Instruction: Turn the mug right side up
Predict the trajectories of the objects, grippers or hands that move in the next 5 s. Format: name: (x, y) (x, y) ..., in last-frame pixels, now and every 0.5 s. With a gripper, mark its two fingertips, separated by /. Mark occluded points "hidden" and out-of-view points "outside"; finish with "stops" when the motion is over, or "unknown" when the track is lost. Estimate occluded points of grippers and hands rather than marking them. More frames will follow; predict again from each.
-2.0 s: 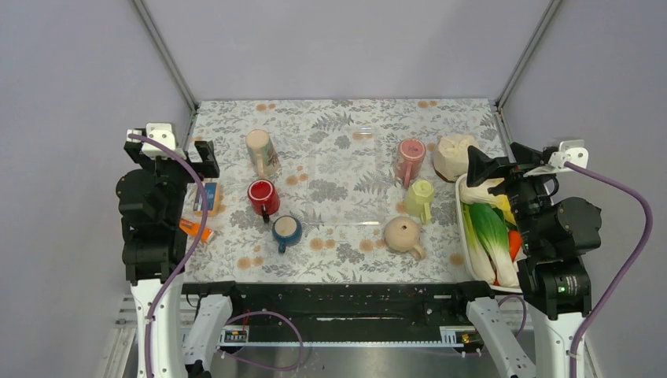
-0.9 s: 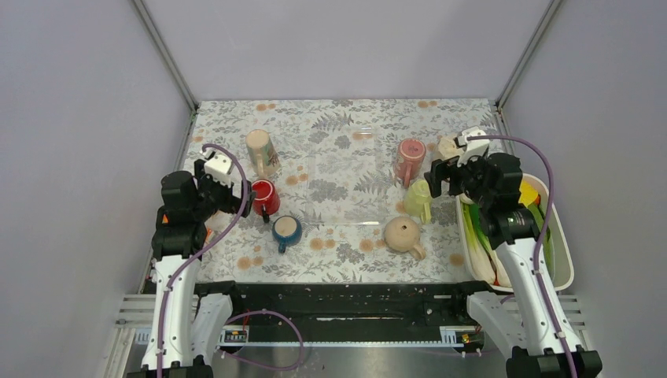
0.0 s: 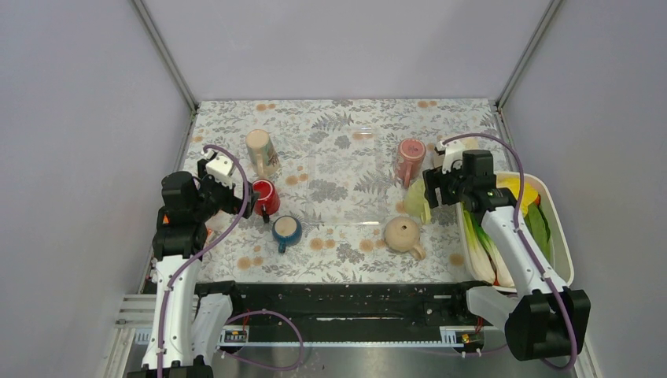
round beige mug: (403, 235) (403, 235) (403, 235) (403, 235) (402, 233) (402, 224) (402, 216) (388, 171) (372, 129) (374, 118) (370, 121)
robot's left gripper: (232, 178)/(260, 192) (231, 178)/(259, 192) (231, 178)/(259, 192) (231, 178)/(259, 191) (231, 178)/(259, 191) (231, 176)/(259, 190) (234, 177)/(261, 191) (274, 147)/(296, 163) (333, 156)/(341, 162) (356, 165)/(354, 165) (366, 156)/(362, 154)
robot's right gripper: (426, 195)/(450, 187) (422, 211)/(441, 199) (416, 252)/(427, 230) (415, 252)/(426, 233) (415, 247)/(422, 236) (418, 242)/(420, 240) (419, 229)/(421, 226) (399, 183)/(402, 180) (380, 147)/(383, 146) (379, 136)/(381, 136) (375, 140)/(376, 140)

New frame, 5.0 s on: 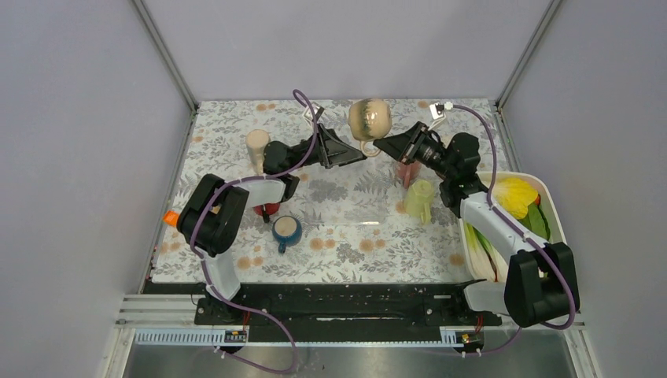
round beige mug: (370, 121) (367, 123) (365, 125) (364, 128) (361, 129) (356, 129) (345, 131) (332, 126) (332, 129) (329, 129) (325, 131)
robot's left gripper: (367, 155)/(362, 153) (369, 156)/(366, 154) (367, 154)/(366, 153) (366, 154)/(366, 154) (362, 156)/(362, 156) (352, 149)/(352, 148) (338, 150)/(340, 149) (324, 137)/(328, 137) (322, 143)/(325, 144) (317, 142)/(320, 143) (312, 139)/(316, 140)
robot's right gripper: (374, 141)/(376, 141) (368, 148)/(370, 148) (367, 148)/(368, 147) (367, 150)/(368, 149) (364, 152)/(365, 151) (362, 150)/(368, 146) (380, 153)/(392, 143) (404, 179)/(426, 161) (403, 199)/(423, 180) stops

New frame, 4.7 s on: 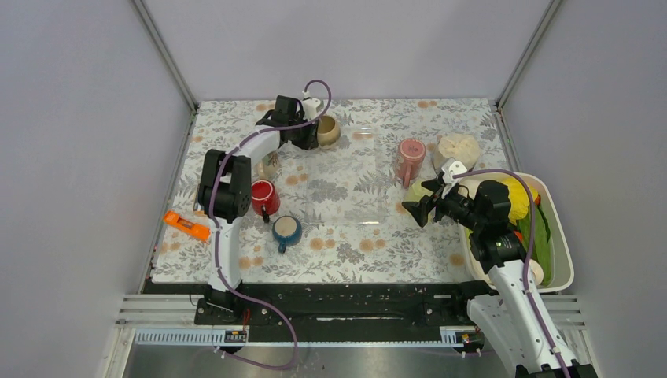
robot's left gripper: (314, 143)/(318, 144) (312, 140)/(316, 142) (314, 142)/(317, 144) (309, 137)/(321, 142) (294, 129)/(317, 140) (263, 186)/(287, 202) (268, 209)/(290, 226) (277, 221)/(296, 239) (276, 218)/(295, 234) (277, 214)/(298, 230) (280, 213)/(300, 229)

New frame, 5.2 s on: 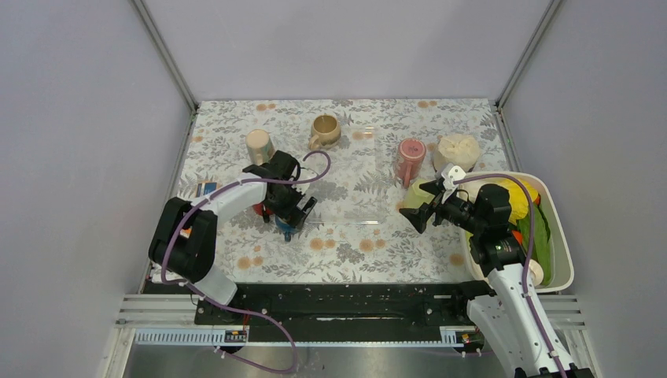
blue mug: (289, 220) (289, 220) (290, 213) (302, 164) (327, 133) (335, 122) (337, 125) (341, 130) (343, 134) stops
robot's left gripper: (280, 213)/(301, 228) (281, 214)/(301, 229) (280, 214)/(299, 229) (289, 158)/(311, 174) (320, 120)/(340, 126) (336, 117)/(343, 117) (339, 122)/(344, 125) (344, 128)/(349, 133) (345, 130)/(352, 136) (346, 132)/(354, 139) (348, 133)/(356, 142)
robot's right gripper: (400, 209)/(419, 186) (400, 209)/(419, 186) (400, 209)/(419, 186) (401, 192)/(419, 167) (392, 149)/(403, 139) (372, 137)/(375, 140) (354, 141)/(353, 146) (352, 143)/(351, 148) (350, 147)/(350, 150) (350, 150)/(350, 152) (353, 151)/(353, 153)

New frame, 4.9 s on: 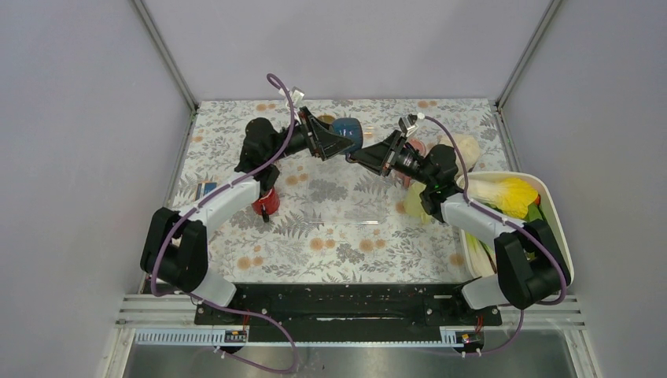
robot's right gripper: (352, 151)/(351, 153) (361, 149)/(361, 151) (364, 150)/(364, 151) (361, 151)/(362, 152) (354, 156)/(356, 156) (350, 158)/(355, 160) (358, 154)/(362, 156) (362, 151)/(364, 152) (362, 150)/(364, 151) (363, 148)/(364, 149) (363, 143)/(365, 143)

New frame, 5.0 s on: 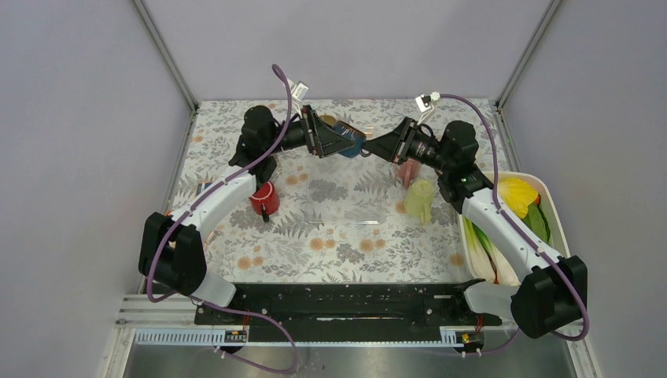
blue mug: (348, 140) (350, 138) (354, 134) (363, 120) (366, 113) (362, 116) (362, 127) (363, 133) (364, 138) stops
robot's left gripper: (346, 134)/(354, 141) (343, 132)/(349, 136) (316, 112)/(324, 114) (251, 120)/(275, 127) (238, 179)/(265, 191) (237, 187)/(264, 200) stops
robot's right gripper: (363, 144)/(365, 144) (363, 142)/(365, 142) (369, 141)/(370, 140) (378, 122)/(382, 120) (373, 120)/(377, 119) (367, 119)/(371, 118) (368, 132)/(371, 130) (368, 133)/(372, 132) (366, 137)/(374, 133) (363, 141)/(376, 134) (366, 143)/(380, 135)

